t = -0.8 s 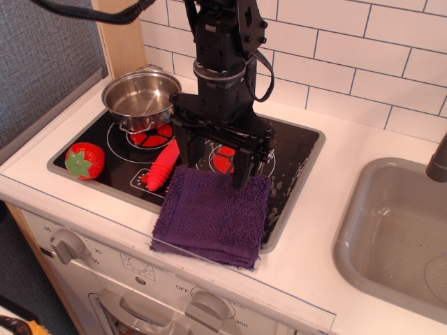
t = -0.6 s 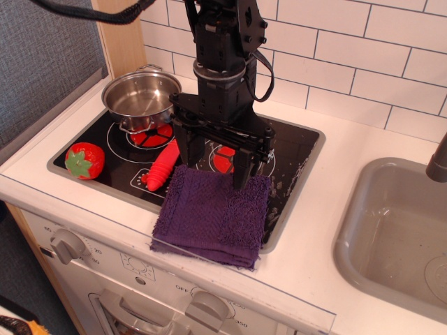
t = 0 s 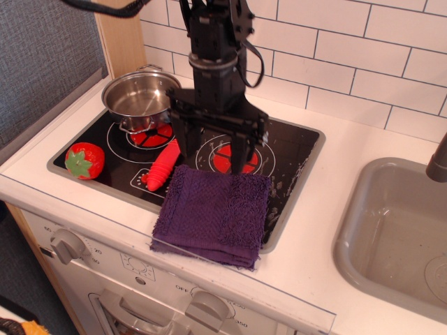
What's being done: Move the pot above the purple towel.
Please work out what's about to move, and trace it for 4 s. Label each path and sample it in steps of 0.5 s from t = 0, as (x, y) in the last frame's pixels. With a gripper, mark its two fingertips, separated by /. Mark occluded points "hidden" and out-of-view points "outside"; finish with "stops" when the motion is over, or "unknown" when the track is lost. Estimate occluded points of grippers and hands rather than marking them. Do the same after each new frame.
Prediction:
small steel pot: (142, 100) (143, 100) (146, 99) (154, 97) (176, 89) (198, 80) (239, 97) (266, 126) (266, 133)
black robot gripper: (187, 156)/(237, 174) (186, 100)/(231, 109) (180, 102)/(218, 110) (179, 102)/(212, 110) (204, 95)/(228, 104) (228, 88)/(245, 98) (269, 110)/(281, 121) (289, 146)/(306, 159) (274, 140)/(308, 157)

